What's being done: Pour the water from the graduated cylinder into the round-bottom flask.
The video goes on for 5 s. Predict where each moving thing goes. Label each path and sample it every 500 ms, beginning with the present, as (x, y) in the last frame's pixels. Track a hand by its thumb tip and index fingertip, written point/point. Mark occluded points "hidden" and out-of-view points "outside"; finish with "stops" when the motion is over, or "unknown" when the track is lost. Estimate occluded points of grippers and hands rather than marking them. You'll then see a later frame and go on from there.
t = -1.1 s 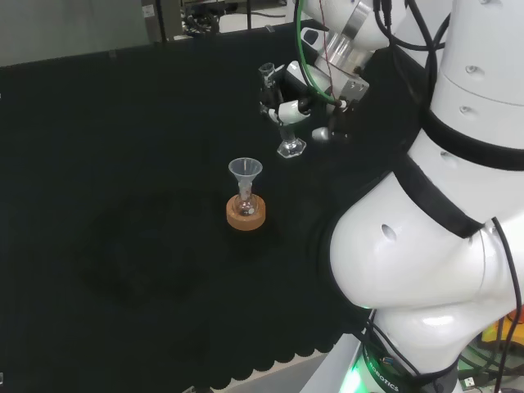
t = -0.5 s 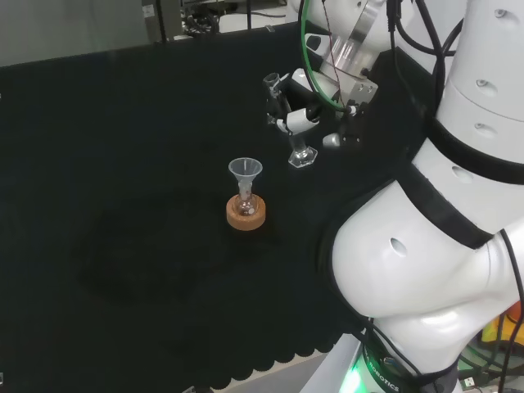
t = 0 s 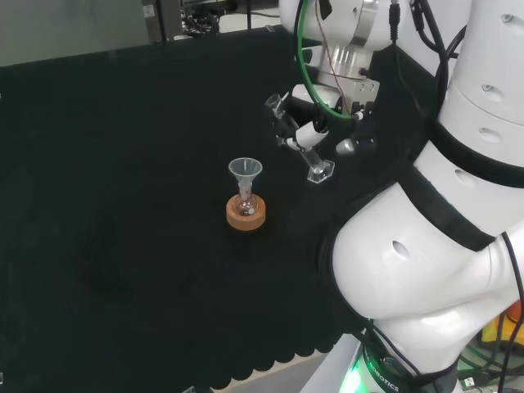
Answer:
clear glass graduated cylinder: (297, 137) (299, 144) (311, 140) (309, 147) (304, 157) (316, 162) (310, 164) (311, 160) (313, 160) (308, 162) (306, 164)
white and black robot hand: (291, 143)/(280, 125) (292, 150)/(279, 133) (303, 147)/(289, 129) (299, 155)/(285, 138) (295, 166)/(280, 149) (305, 171)/(289, 155) (299, 174)/(283, 158) (298, 170)/(284, 157) (300, 171)/(285, 158) (296, 173)/(280, 160) (292, 174)/(278, 163)

